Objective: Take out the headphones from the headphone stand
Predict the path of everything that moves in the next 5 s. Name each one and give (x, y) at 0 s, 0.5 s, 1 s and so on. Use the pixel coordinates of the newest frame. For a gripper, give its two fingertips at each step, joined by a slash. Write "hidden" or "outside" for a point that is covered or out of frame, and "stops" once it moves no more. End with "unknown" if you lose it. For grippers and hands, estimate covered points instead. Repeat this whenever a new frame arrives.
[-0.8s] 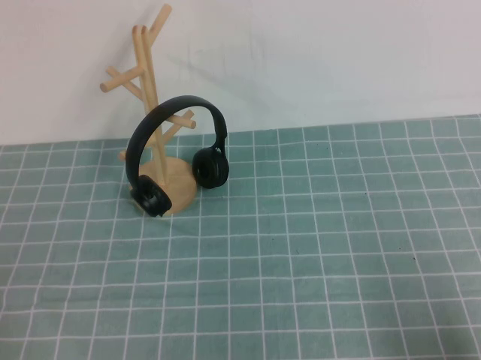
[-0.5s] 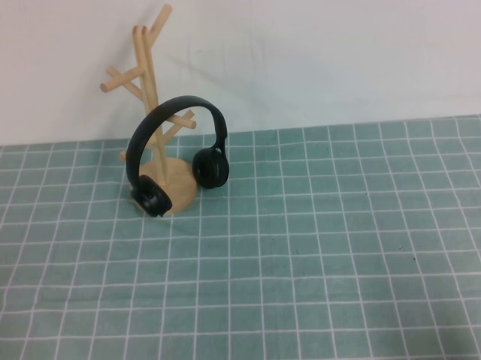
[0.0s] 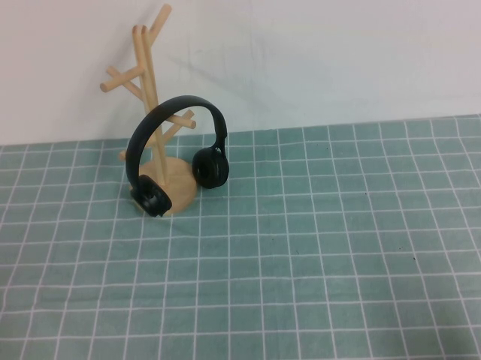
black headphones: (177, 155) (177, 155) (177, 155) (177, 155) (177, 155) (177, 155) (177, 155) (177, 155) (186, 162) (203, 183) (243, 259)
black robot gripper: outside outside outside outside (126, 142)/(154, 185) (137, 122)/(179, 156) (138, 115)/(175, 144) (147, 119)/(161, 131) (153, 121)/(162, 129) (164, 134)/(173, 142) (204, 195)/(212, 204)

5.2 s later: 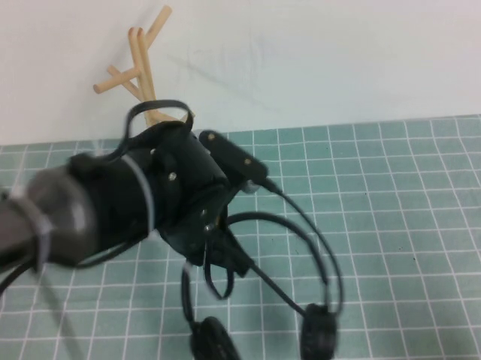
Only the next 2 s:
black headphones: (259, 290) (251, 290) (243, 291) stops
black robot gripper: (219, 219)/(227, 229) (217, 225)/(225, 237) (215, 231)/(224, 245) (175, 247)/(187, 282) (135, 263)/(151, 319)

